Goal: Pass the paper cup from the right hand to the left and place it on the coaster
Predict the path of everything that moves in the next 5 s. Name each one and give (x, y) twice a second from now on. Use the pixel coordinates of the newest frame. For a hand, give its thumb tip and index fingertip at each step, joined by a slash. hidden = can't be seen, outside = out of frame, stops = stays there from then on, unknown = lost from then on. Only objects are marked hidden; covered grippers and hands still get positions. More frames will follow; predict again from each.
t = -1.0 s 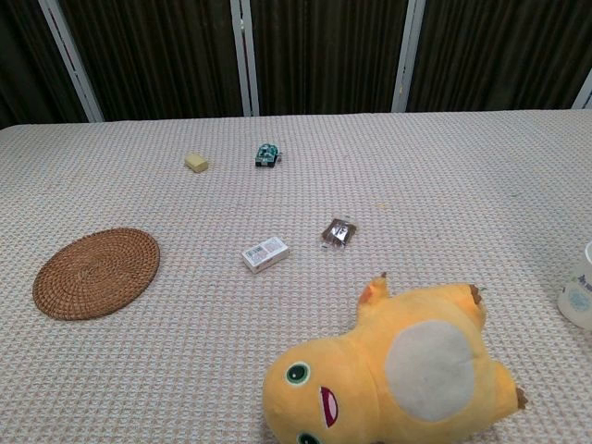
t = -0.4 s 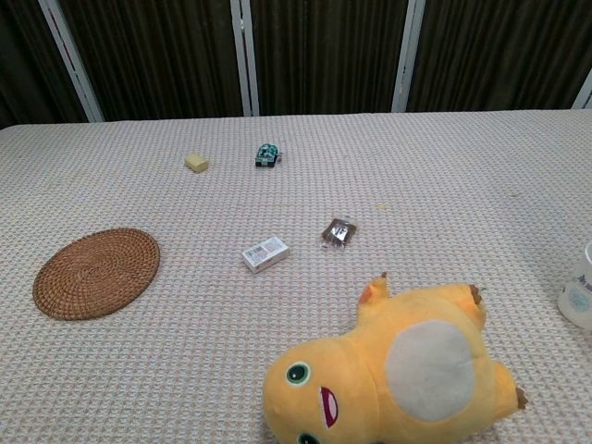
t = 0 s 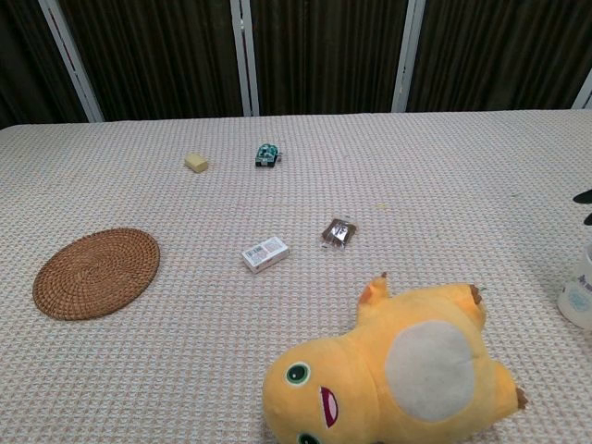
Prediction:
white paper cup: (588, 289) (586, 288) (547, 237) (428, 237) (426, 244) (426, 246) (426, 246) (426, 246) (426, 246) (423, 228) (344, 153)
left robot hand: outside outside outside outside outside (6, 204)/(52, 82) (253, 195)/(331, 89) (359, 227)/(429, 155) (388, 256)/(435, 208) (402, 240)/(415, 200) (325, 165)/(340, 117)
right robot hand: (590, 264)/(574, 200) (590, 289)/(562, 239) (549, 250)/(508, 193) (429, 246)/(395, 203) (432, 233)/(374, 134) (590, 176)/(569, 72) outside outside outside outside outside

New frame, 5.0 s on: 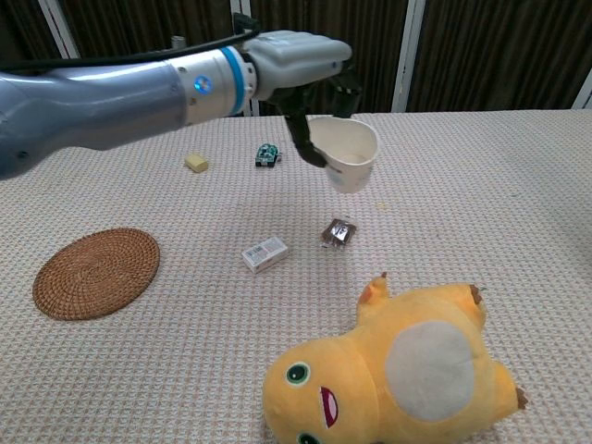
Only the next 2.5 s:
white paper cup: (344, 153) (142, 170) (81, 221) (86, 238) (80, 239) (80, 239)
left robot hand: (325, 165)/(340, 117) (120, 179)/(142, 132) (58, 229)/(82, 184) (56, 252)/(102, 202) (17, 206)/(83, 114) outside

